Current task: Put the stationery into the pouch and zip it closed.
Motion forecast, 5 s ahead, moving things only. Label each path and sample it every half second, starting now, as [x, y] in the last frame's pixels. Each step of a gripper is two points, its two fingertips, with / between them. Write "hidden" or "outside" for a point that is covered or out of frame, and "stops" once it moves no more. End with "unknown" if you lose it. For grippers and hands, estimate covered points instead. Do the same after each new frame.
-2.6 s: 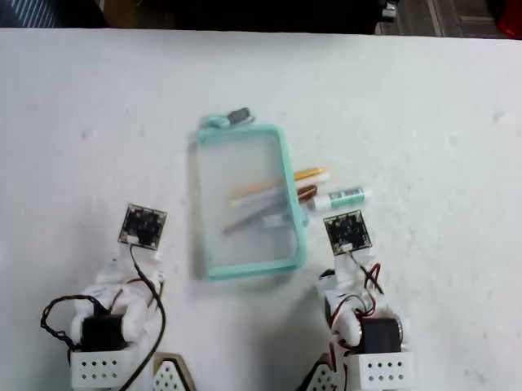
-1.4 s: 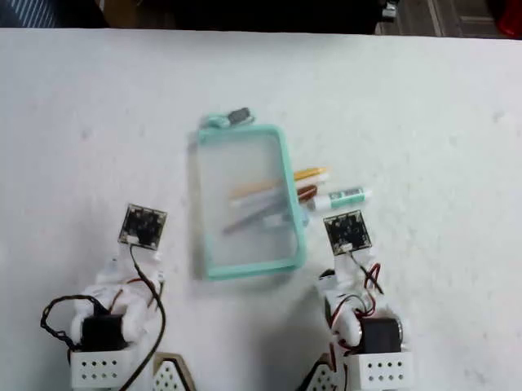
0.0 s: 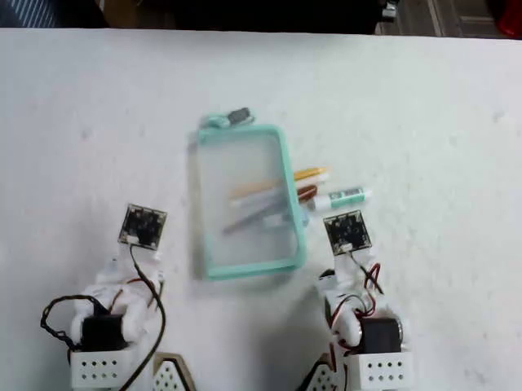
left gripper: [137, 264]/[144, 266] [142, 240]/[148, 242] [166, 216]/[171, 218] [182, 193]/[187, 194] [178, 182]/[182, 183] [164, 179]/[169, 180] [162, 203]/[170, 205] [152, 201]/[180, 202] [144, 200]/[181, 198] [136, 201]/[177, 196] [134, 201]/[175, 195]
right gripper: [334, 270]/[342, 269] [332, 246]/[342, 244] [335, 245]/[346, 243] [337, 248]/[348, 245] [338, 248]/[348, 245] [338, 248]/[348, 245] [338, 248]/[348, 245] [339, 242]/[352, 239] [341, 236]/[357, 232] [329, 210]/[344, 205] [316, 186]/[332, 180]

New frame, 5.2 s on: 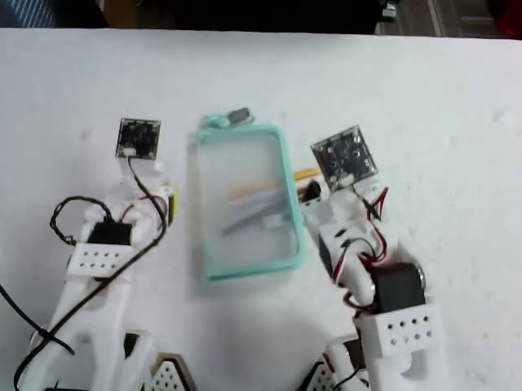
translucent mint zipper pouch: [249, 201] [249, 201] [249, 201] [249, 201] [248, 202] [245, 205] [230, 239] [220, 277] stops
left gripper: [135, 201]/[175, 195] [135, 201]/[176, 195] [135, 201]/[176, 195] [138, 201]/[179, 197] [157, 203]/[196, 206] [174, 206]/[211, 215] [141, 203]/[180, 204] [125, 204]/[166, 200] [80, 208]/[119, 194] stops
right gripper: [313, 179]/[330, 173] [303, 156]/[325, 150] [259, 143]/[281, 136] [249, 154]/[270, 147] [256, 162]/[276, 157] [263, 170]/[282, 165] [243, 205]/[261, 196] [234, 250]/[251, 237] [201, 171]/[220, 160] [205, 171]/[220, 164] [211, 167]/[218, 163]

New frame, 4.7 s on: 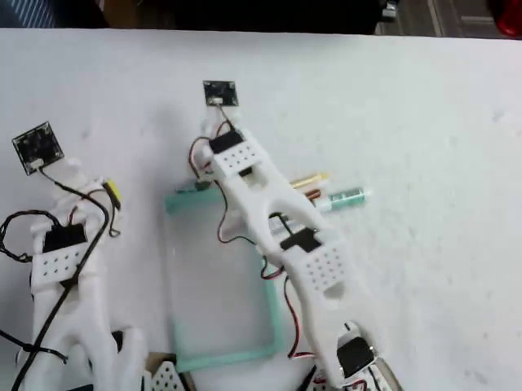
translucent mint zipper pouch: [220, 277] [220, 277] [223, 275] [233, 265] [246, 255] [255, 249] [257, 259] [254, 268] [262, 284] [267, 288] [263, 277]
left gripper: [78, 208]/[117, 191] [78, 208]/[118, 190] [99, 197]/[140, 187] [100, 180]/[144, 175] [128, 184]/[170, 186] [159, 199]/[205, 211] [184, 216]/[232, 242] [198, 226]/[244, 260] [220, 245]/[259, 288] [234, 259]/[265, 299] [241, 259]/[269, 293]
right gripper: [210, 170]/[222, 165] [211, 165]/[216, 162] [204, 135]/[210, 133] [210, 114]/[217, 112] [233, 88]/[242, 85] [248, 89]/[260, 87] [241, 125]/[255, 120] [239, 197]/[256, 185] [262, 250]/[280, 235] [259, 234]/[277, 220] [251, 203]/[268, 193]

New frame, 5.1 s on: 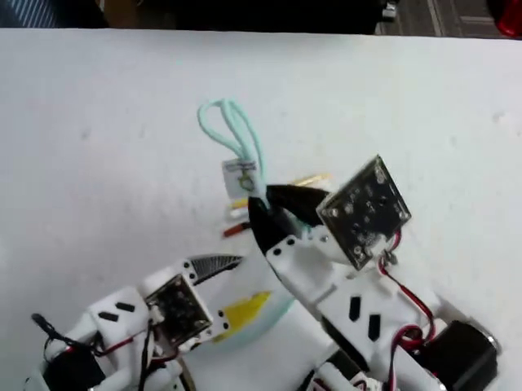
translucent mint zipper pouch: [262, 275] [242, 218] [235, 214] [235, 214] [236, 217] [235, 221] [233, 222] [224, 216] [222, 214] stops
left gripper: [243, 258]/[271, 292] [209, 216]/[226, 223] [209, 215]/[227, 221] [213, 216]/[229, 226] [212, 216]/[228, 227] [205, 217]/[222, 228] [199, 217]/[215, 226] [198, 214]/[214, 220] stops
right gripper: [250, 197]/[267, 188] [238, 160]/[256, 150] [285, 115]/[300, 111] [281, 138]/[293, 133] [269, 161]/[280, 154] [237, 189]/[248, 181] [208, 207]/[219, 199] [218, 147]/[230, 141] [248, 96]/[261, 92] [270, 86]/[283, 83] [293, 76]/[306, 73]

